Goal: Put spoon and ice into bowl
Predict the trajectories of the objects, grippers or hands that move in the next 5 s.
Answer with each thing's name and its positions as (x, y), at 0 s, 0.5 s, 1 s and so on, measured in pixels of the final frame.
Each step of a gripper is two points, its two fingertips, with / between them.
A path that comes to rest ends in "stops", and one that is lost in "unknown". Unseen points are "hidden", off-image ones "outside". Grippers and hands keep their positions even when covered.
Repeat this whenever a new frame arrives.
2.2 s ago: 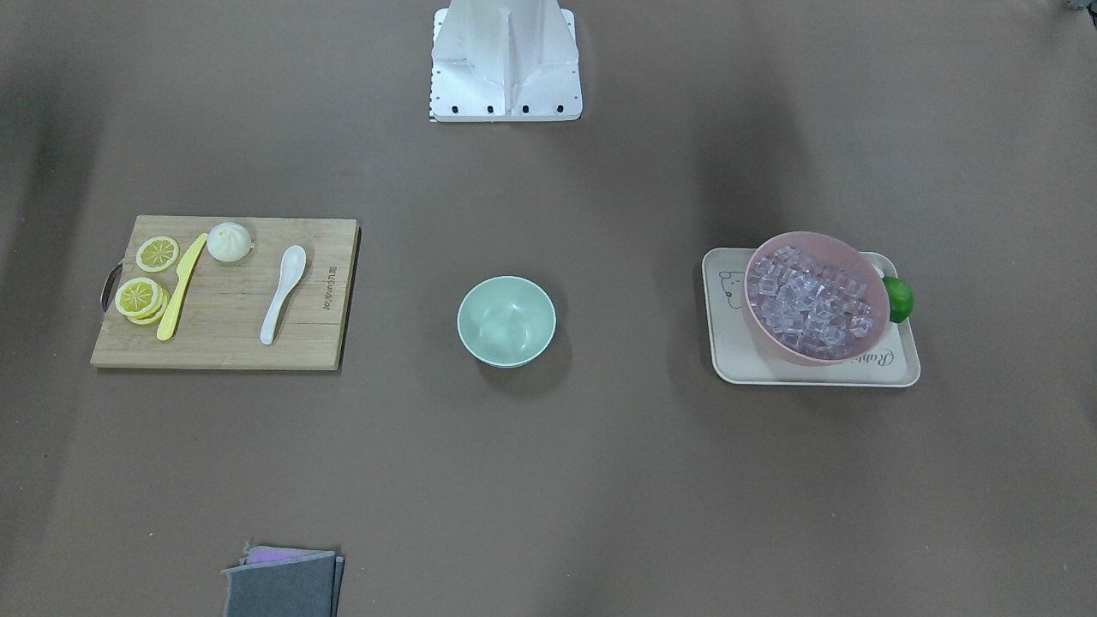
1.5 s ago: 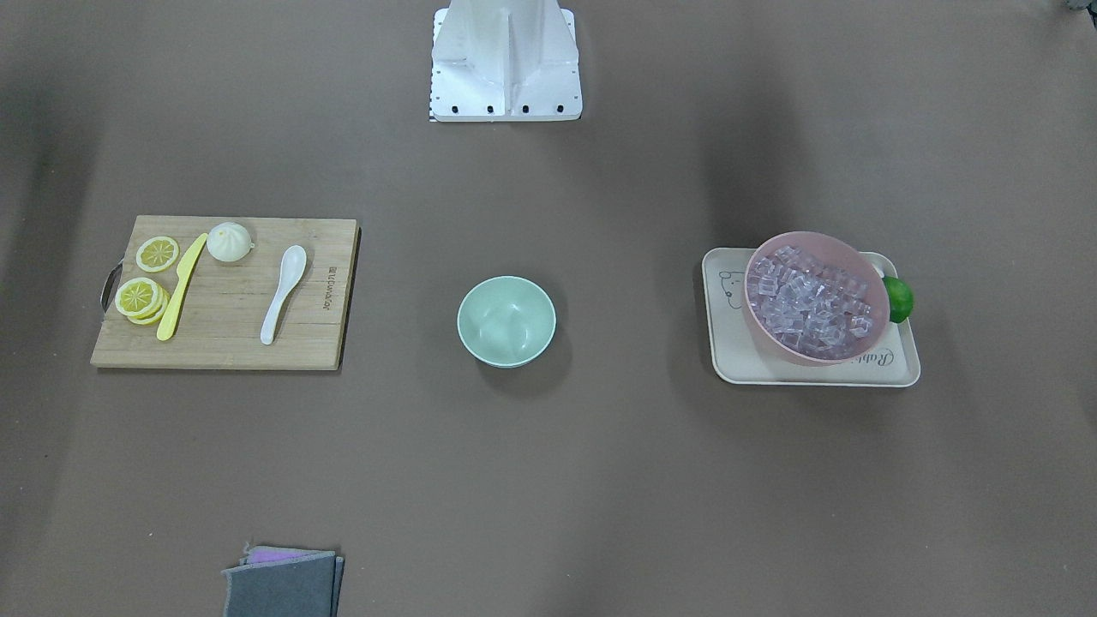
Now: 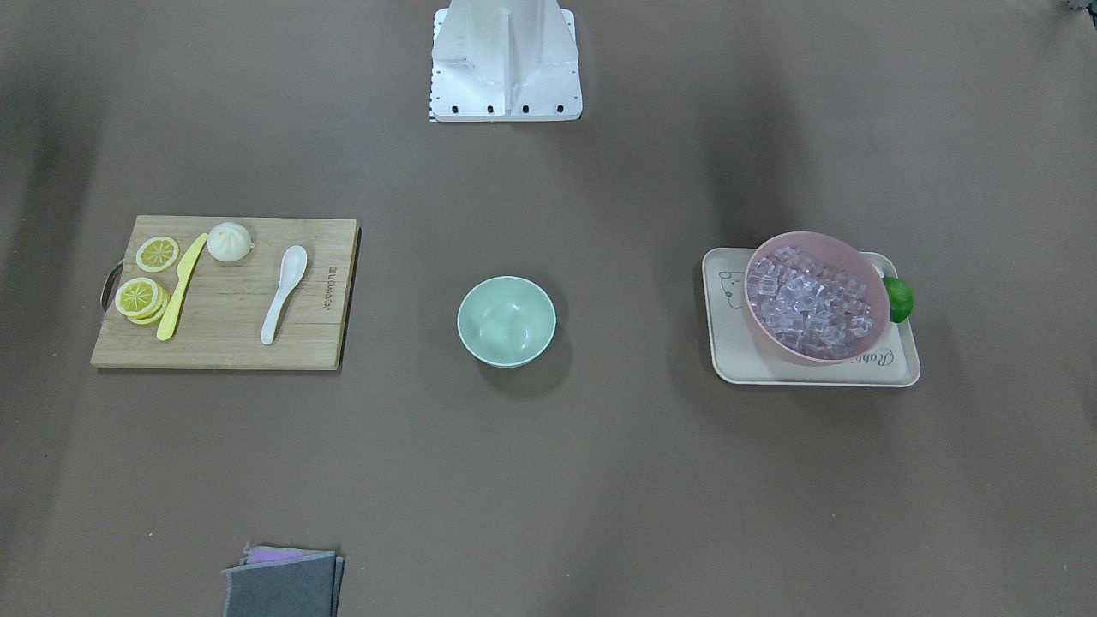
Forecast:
white ceramic spoon: (285, 290) (285, 290) (285, 290) (285, 290) (285, 290) (285, 290) (285, 290) (285, 290) (287, 293) (289, 296) (339, 298)
robot's left gripper: outside outside outside outside/(1060, 185) (992, 224)/(947, 231) (890, 252)/(842, 266) (856, 265)/(811, 280) (852, 267)/(807, 282) (848, 268)/(802, 283) stops
robot's right gripper: outside outside outside outside (136, 257)/(67, 268) (251, 254)/(194, 260) (300, 261)/(247, 262) (297, 297)/(253, 296) (279, 309)/(258, 308) (278, 314)/(268, 313) (317, 318)/(306, 317)

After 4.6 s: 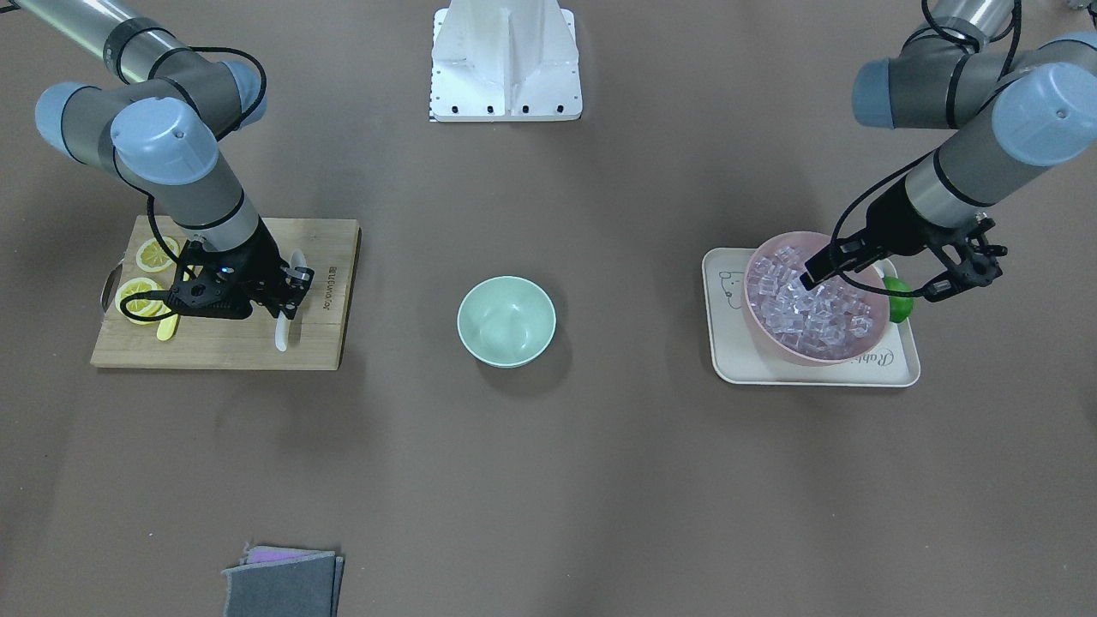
white ceramic spoon: (290, 297) (359, 299) (429, 302) (476, 315) (494, 331) (498, 338) stops
robot's left gripper: (849, 270)/(803, 285) (838, 272)/(794, 288) (823, 275)/(785, 288) (814, 276)/(781, 287) (804, 278)/(781, 286) (792, 282)/(781, 286) (771, 283)/(771, 283) (779, 283)/(768, 286) (789, 283)/(757, 293) (791, 287)/(760, 297) (784, 291)/(761, 299)
robot's right gripper: (285, 316)/(275, 315) (338, 318)/(328, 317) (424, 319)/(413, 318) (483, 337)/(473, 335) (492, 352)/(481, 350) (512, 352)/(463, 341) (477, 339)/(415, 328) (442, 331)/(379, 321) (411, 318)/(350, 309) (377, 310)/(316, 301) (356, 301)/(296, 292)

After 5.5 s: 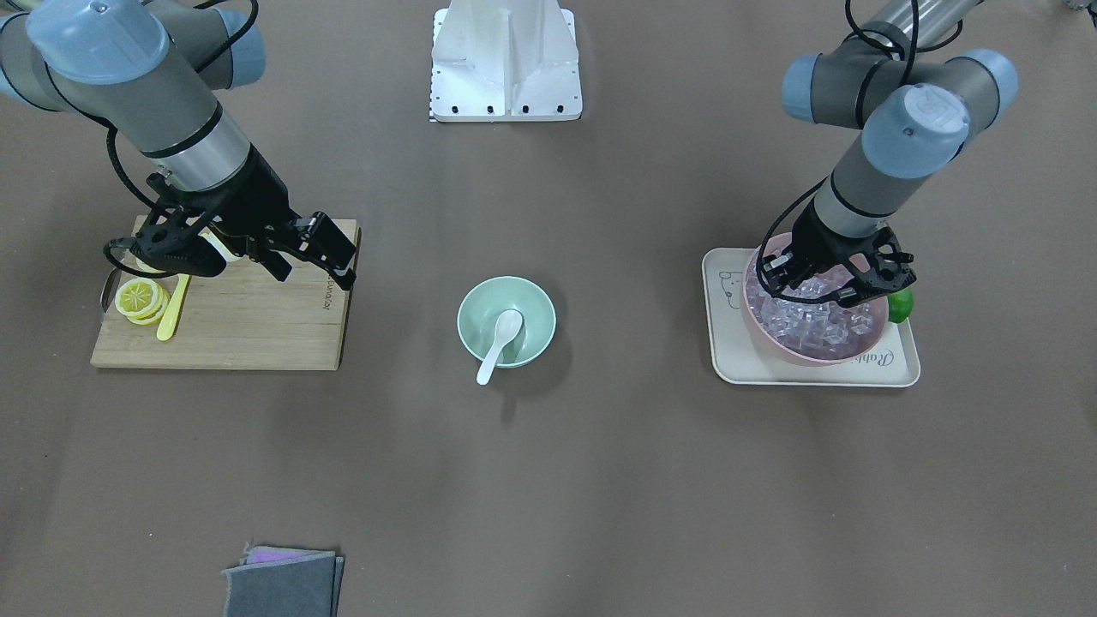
clear ice cube: (768, 288) (707, 290) (647, 292) (599, 303) (563, 322) (526, 341) (509, 350) stops
robot's left gripper: (784, 290)/(770, 294) (761, 274)/(746, 278) (677, 277)/(661, 280) (573, 299)/(557, 302) (538, 300)/(513, 303) (695, 299)/(631, 300) (933, 298)/(858, 288) outside/(1076, 242) outside outside outside
robot's right gripper: (344, 286)/(283, 278) (315, 275)/(253, 268) (148, 255)/(80, 254) outside outside outside outside outside outside outside outside

